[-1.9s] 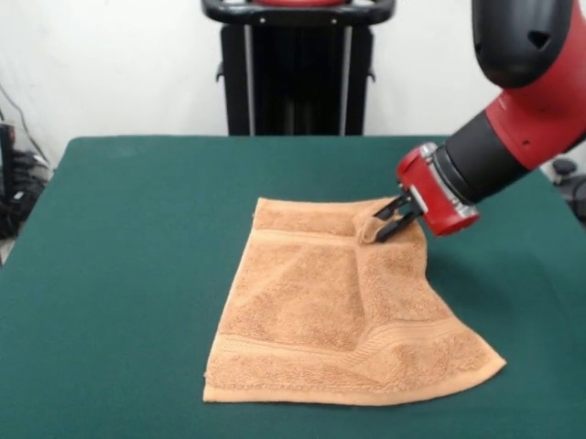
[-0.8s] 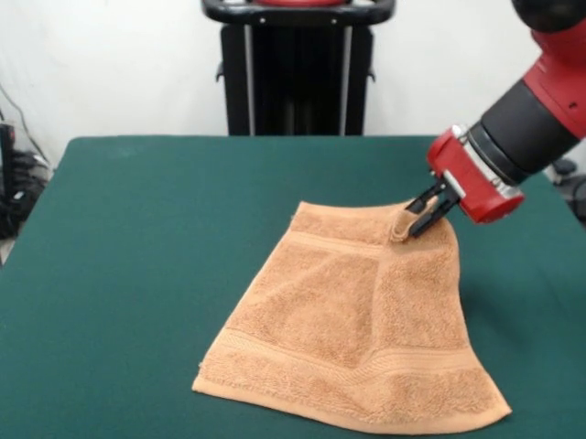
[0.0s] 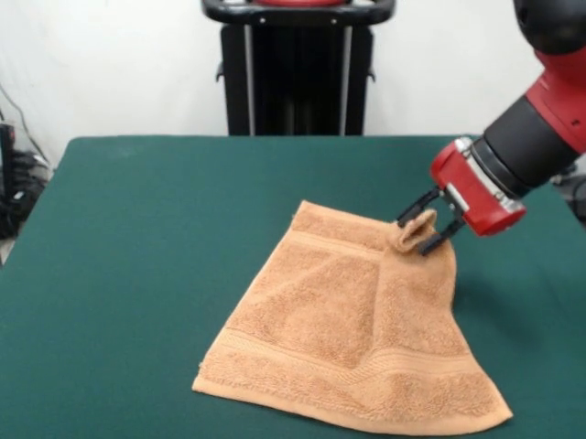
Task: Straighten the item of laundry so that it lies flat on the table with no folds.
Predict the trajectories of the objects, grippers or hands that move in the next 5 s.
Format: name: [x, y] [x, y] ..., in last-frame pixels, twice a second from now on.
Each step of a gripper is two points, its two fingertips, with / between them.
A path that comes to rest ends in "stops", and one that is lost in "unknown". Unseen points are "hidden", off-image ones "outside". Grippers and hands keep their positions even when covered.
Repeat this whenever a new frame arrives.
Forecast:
gripper: [412, 244]/[405, 235] [432, 271]/[411, 242] [431, 278]/[410, 249] [424, 242]/[402, 213] [416, 203]/[416, 203] [413, 201]/[413, 201] [410, 206]/[389, 179] [404, 201]/[382, 174] [400, 205]/[375, 179] [378, 212]/[355, 185] [377, 219]/[354, 193]

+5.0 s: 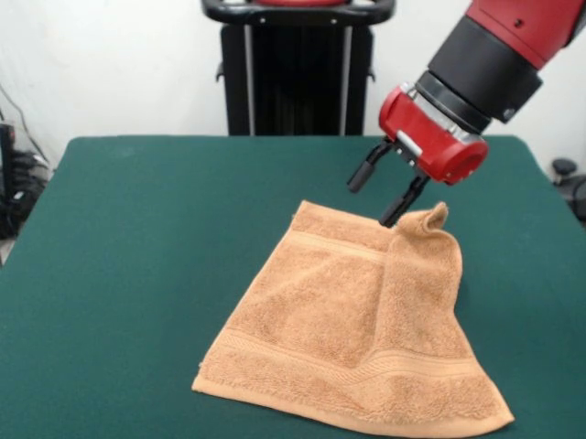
gripper: [377, 219]/[354, 193] [387, 231]/[364, 205] [383, 237]/[360, 211] [392, 247]/[368, 222] [406, 252]/[382, 227] [423, 257]/[398, 232] [434, 260]/[408, 235] [442, 262]/[416, 238] [461, 259]/[433, 236] [467, 246]/[438, 223] [446, 222]/[419, 200]

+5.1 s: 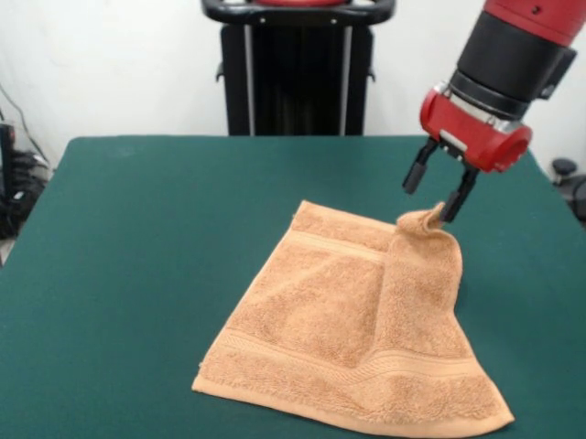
gripper: [438, 216]/[412, 194] [412, 212]/[388, 190] [396, 213]/[373, 190] [415, 217]/[390, 195] [433, 220]/[407, 198] [418, 223]/[393, 202] [384, 226]/[361, 204] [371, 227]/[349, 205] [306, 200]/[286, 177] [174, 133]/[163, 112] [74, 89]/[72, 71]

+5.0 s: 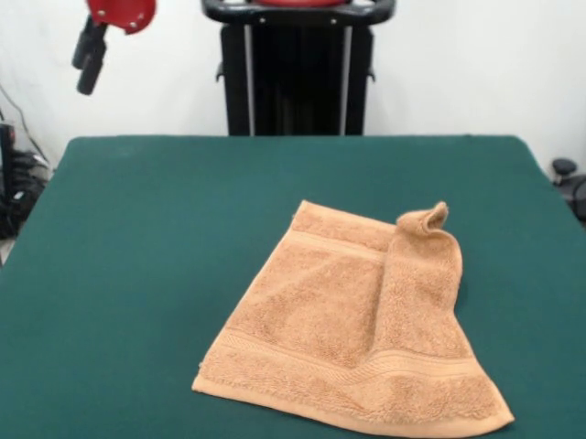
gripper: [83, 88]/[79, 68] [72, 108]/[73, 93] [133, 125]/[132, 111] [142, 110]/[148, 101] [94, 101]/[108, 95] [96, 139]/[111, 134] [137, 170]/[149, 164] [168, 177]/[177, 170] [196, 180]/[202, 173] [204, 185]/[210, 179] [224, 193]/[227, 187]

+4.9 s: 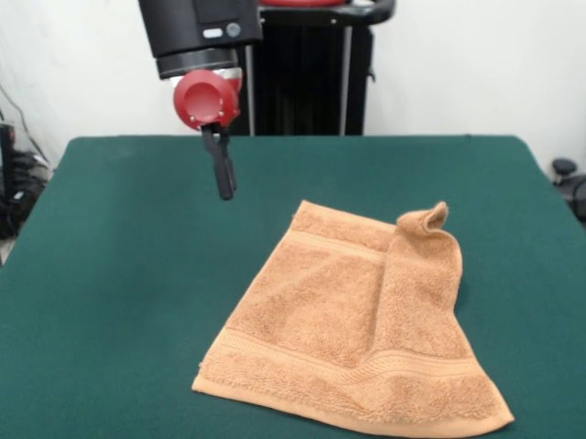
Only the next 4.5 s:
gripper: [224, 194]/[228, 187] [239, 198]/[242, 192] [240, 218]/[242, 210] [250, 245]/[251, 236] [253, 248]/[255, 239] [249, 248]/[251, 239] [239, 244]/[242, 235] [216, 231]/[216, 231] [185, 225]/[186, 225] [166, 234]/[175, 228]

